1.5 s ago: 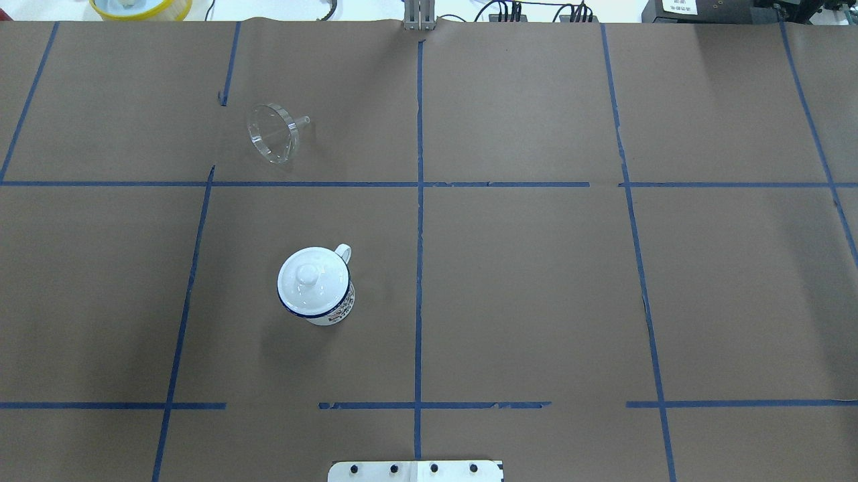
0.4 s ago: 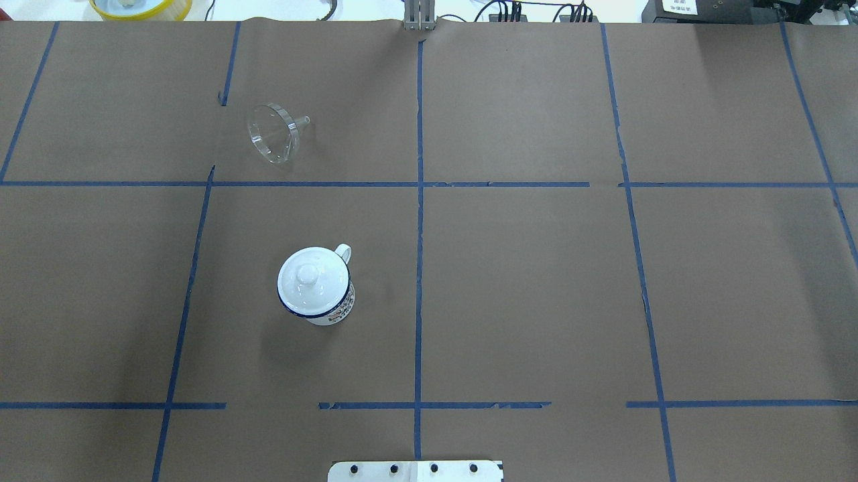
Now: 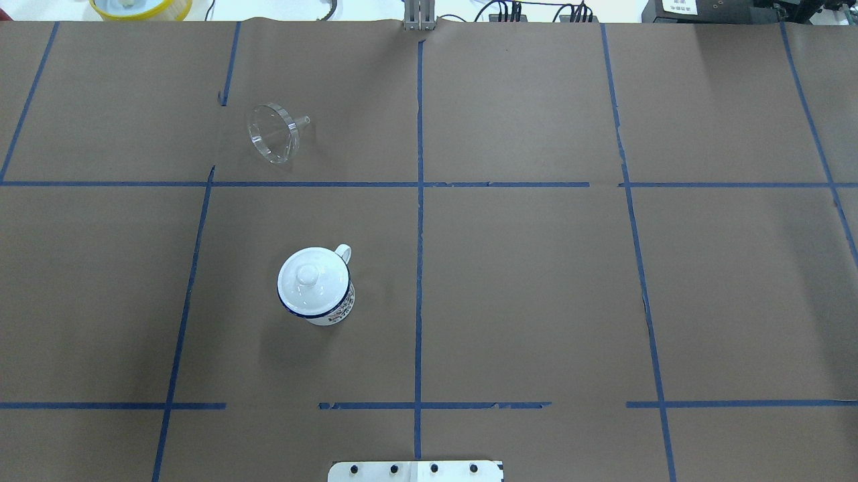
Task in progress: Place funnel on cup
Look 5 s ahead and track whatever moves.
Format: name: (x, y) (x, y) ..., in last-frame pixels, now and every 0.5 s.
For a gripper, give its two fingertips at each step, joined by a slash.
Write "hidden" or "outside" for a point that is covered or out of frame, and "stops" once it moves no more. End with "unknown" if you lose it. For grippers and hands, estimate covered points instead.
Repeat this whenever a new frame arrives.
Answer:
white round lid with knob: (312, 281) (312, 281) (312, 281) (312, 281) (312, 281) (312, 281) (312, 281) (312, 281) (304, 274) (274, 258) (227, 278)
robot's left gripper: outside outside (129, 188)/(183, 153) (246, 249)/(296, 208) (278, 286)/(325, 246) (282, 294)/(327, 258) (287, 292)/(326, 261) (299, 286)/(322, 267) (299, 276)/(317, 261) (257, 260)/(276, 244) (213, 279)/(233, 265)

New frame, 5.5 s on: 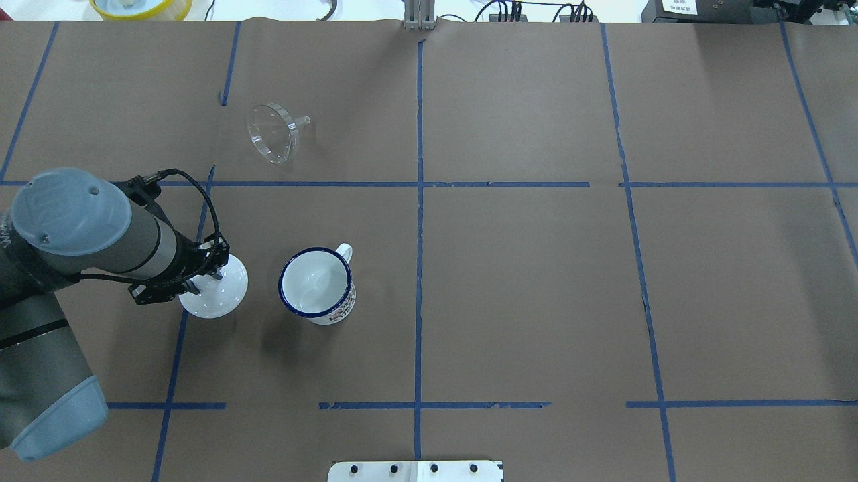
white round lid with knob: (213, 285) (211, 289) (218, 301) (222, 307) stops
robot's left gripper: (201, 287)/(219, 275) (198, 291)/(216, 280) (204, 299)/(221, 287) (203, 319)/(232, 299) (179, 270)/(221, 234) (214, 177)/(234, 133) (250, 132)/(262, 87) (265, 121)/(274, 79) (269, 117)/(277, 79) (273, 114)/(278, 89) (278, 112)/(280, 102)

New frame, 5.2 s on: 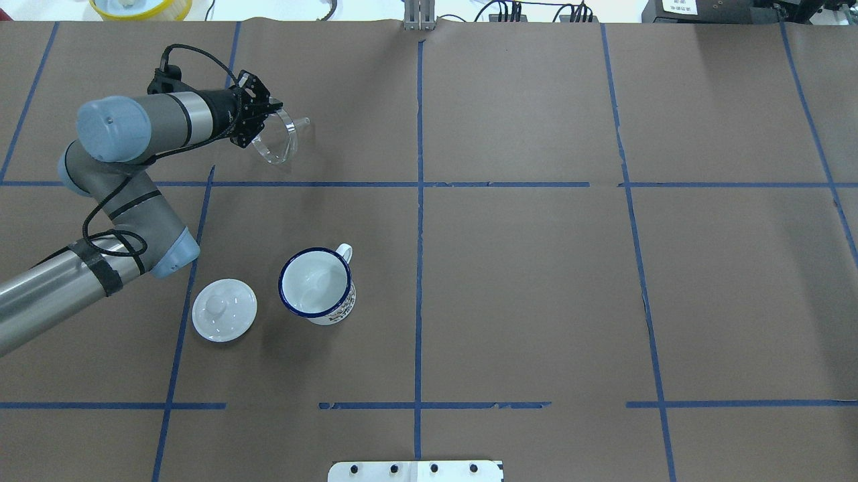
clear glass funnel: (276, 133) (278, 132) (277, 140) (274, 214) (281, 266) (295, 269) (307, 275) stops
robot's left gripper: (280, 108)/(280, 104) (287, 96)/(288, 94) (292, 103)/(293, 100) (300, 197)/(302, 195) (305, 231)/(307, 229) (317, 230)/(319, 227) (327, 251)/(329, 249) (333, 255)/(335, 253) stops

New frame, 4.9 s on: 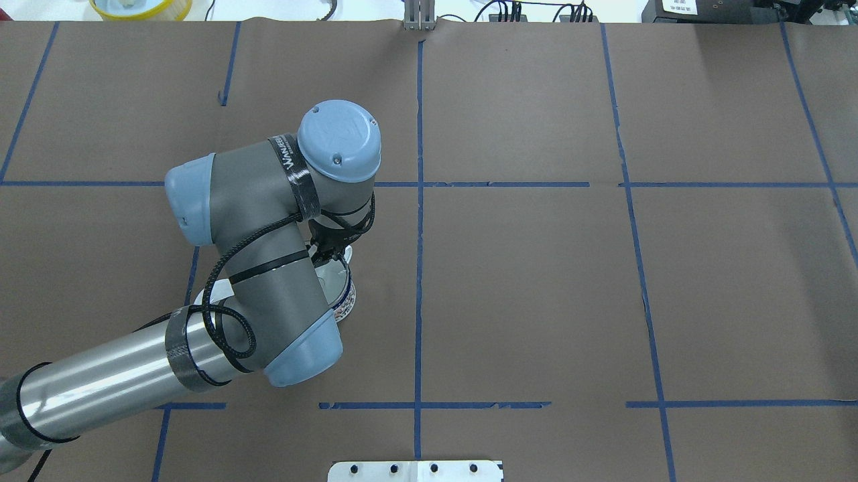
robot's left gripper: (335, 255)/(337, 253) (326, 264)/(345, 247) (272, 250)/(320, 221) (96, 155)/(162, 141) outside outside outside outside outside outside outside

